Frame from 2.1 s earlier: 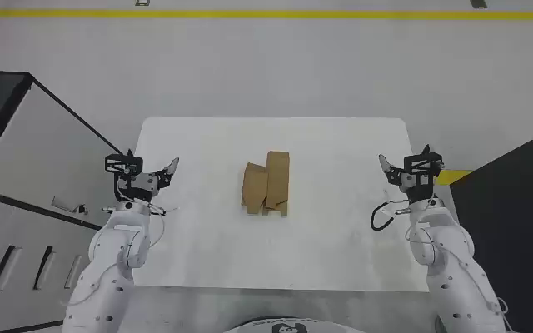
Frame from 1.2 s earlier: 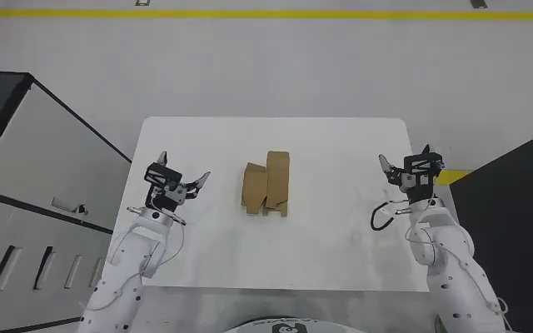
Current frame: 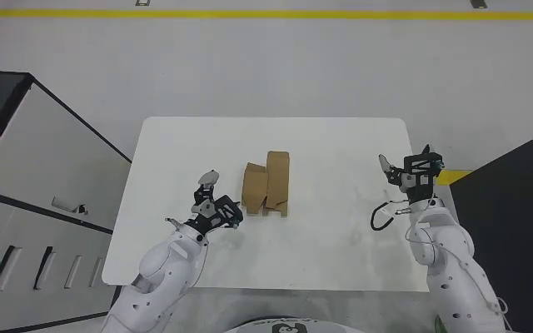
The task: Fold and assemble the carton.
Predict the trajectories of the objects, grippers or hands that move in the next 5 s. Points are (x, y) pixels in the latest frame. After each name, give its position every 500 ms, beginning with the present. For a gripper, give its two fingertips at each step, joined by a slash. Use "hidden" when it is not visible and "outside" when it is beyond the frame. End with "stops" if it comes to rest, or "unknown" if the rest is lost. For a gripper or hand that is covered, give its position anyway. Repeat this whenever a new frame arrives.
brown cardboard carton: (268, 184) (268, 184) (268, 184) (268, 184) (268, 184) (268, 184) (268, 184) (268, 184) (269, 182) (272, 177) (274, 166)
robot's left gripper: (209, 170)/(239, 204) (224, 178)/(246, 211) (230, 180)/(249, 214) (225, 175)/(246, 206) (239, 184)/(253, 217) (245, 190)/(257, 222) (248, 189)/(257, 220) (250, 188)/(257, 215) (250, 192)/(254, 208) (254, 195)/(254, 195) (253, 185)/(253, 185)

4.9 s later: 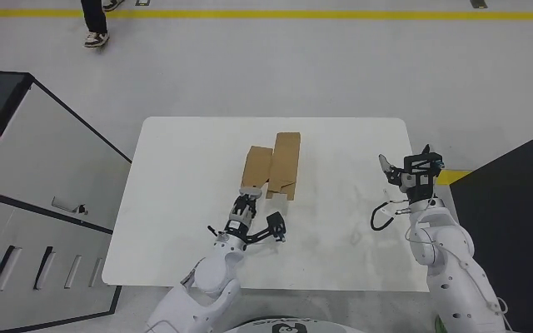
brown cardboard carton: (274, 166) (273, 165) (281, 158) (286, 163) (291, 164) (296, 163) (302, 166) (315, 172) (319, 173) (313, 165) (305, 159)
robot's left gripper: (254, 186)/(254, 186) (253, 184)/(253, 185) (261, 176)/(261, 176) (265, 181)/(264, 181) (267, 179)/(266, 179) (264, 176)/(264, 176) (269, 179)/(269, 179) (273, 183)/(273, 183) (267, 186)/(267, 186) (261, 179)/(261, 179) (251, 181)/(251, 180)

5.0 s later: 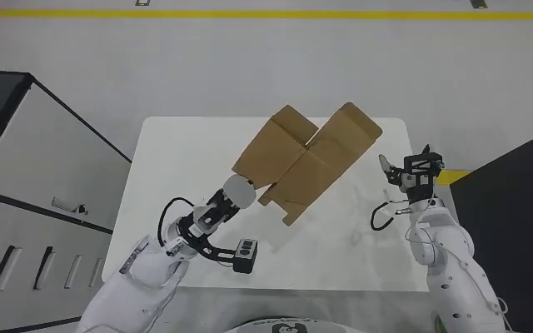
brown cardboard carton: (305, 159) (307, 167) (311, 169) (303, 160) (293, 147) (281, 138) (271, 135) (283, 143) (304, 165) (318, 184) (315, 187)
robot's left gripper: (251, 181)/(251, 180) (257, 180)/(257, 180) (260, 181)/(260, 182) (259, 179)/(259, 179) (255, 175)/(256, 176) (251, 176)/(251, 176) (245, 175)/(245, 176) (260, 177)/(260, 178) (272, 190)/(272, 190) stops
robot's right gripper: (375, 157)/(430, 149) (375, 157)/(430, 149) (375, 157)/(430, 149) (375, 157)/(430, 149) (375, 157)/(429, 149) (375, 157)/(430, 149) (375, 157)/(429, 149) (375, 157)/(430, 149) (375, 157)/(429, 149) (375, 159)/(426, 147) (374, 168)/(418, 149)

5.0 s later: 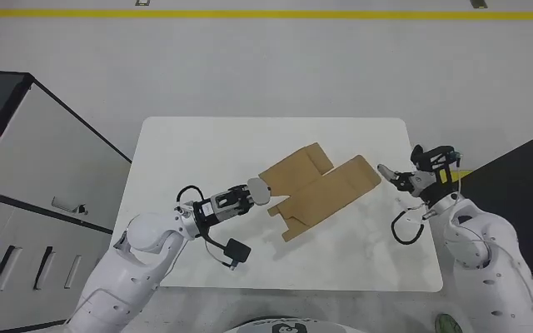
brown cardboard carton: (315, 187) (301, 191) (299, 192) (305, 204) (310, 205) (313, 207) (317, 209) (319, 208) stops
robot's left gripper: (270, 188)/(270, 188) (262, 189)/(262, 189) (262, 191)/(262, 191) (266, 200)/(266, 200) (271, 201)/(271, 201) (272, 201)/(272, 201) (275, 202)/(275, 203) (276, 202)/(276, 202) (279, 204)/(279, 204) stops
robot's right gripper: (374, 168)/(418, 149) (385, 177)/(405, 158) (382, 182)/(387, 166) (385, 183)/(367, 181) (376, 182)/(355, 184) (357, 175)/(340, 179) (340, 180)/(328, 183) (332, 182)/(322, 186) (325, 186)/(319, 189) (320, 191)/(316, 193) (315, 195)/(314, 196)

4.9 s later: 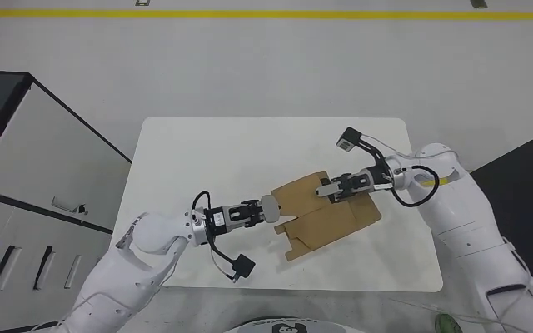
brown cardboard carton: (322, 213) (322, 201) (322, 189) (325, 181) (314, 168) (313, 167) (315, 168) (322, 172) (322, 173) (316, 169) (314, 168)
robot's left gripper: (280, 207)/(280, 207) (281, 204)/(278, 209) (270, 194)/(265, 209) (269, 195)/(264, 210) (257, 192)/(254, 207) (257, 192)/(254, 207) (257, 192)/(254, 207) (257, 192)/(254, 207) (257, 192)/(254, 207) (249, 184)/(248, 204) (241, 168)/(247, 208)
robot's right gripper: (316, 194)/(314, 196) (315, 194)/(315, 194) (325, 182)/(325, 182) (334, 172)/(333, 172) (323, 161)/(323, 161) (322, 159)/(322, 160) (322, 159)/(322, 160) (333, 166)/(332, 166) (332, 166)/(332, 166) (323, 160)/(323, 160) (322, 161)/(321, 161)

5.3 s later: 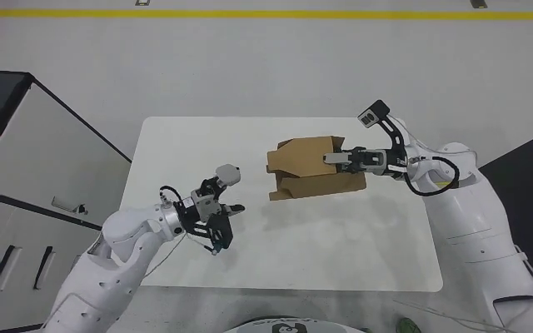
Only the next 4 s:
brown cardboard carton: (314, 168) (314, 168) (314, 168) (311, 167) (307, 171) (303, 175) (299, 178) (294, 178) (292, 176)
robot's left gripper: (235, 166)/(243, 209) (230, 164)/(247, 219) (229, 167)/(248, 226) (229, 166)/(250, 222) (229, 164)/(248, 208) (249, 182)/(249, 183) (255, 185)/(255, 185) (257, 185)/(257, 186) (260, 187)/(261, 188)
robot's right gripper: (322, 160)/(321, 161) (322, 160)/(321, 161) (322, 160)/(321, 161) (319, 160)/(319, 160) (314, 166)/(314, 166) (310, 171)/(309, 171) (306, 172)/(306, 172) (300, 172)/(300, 172) (298, 169)/(298, 169)

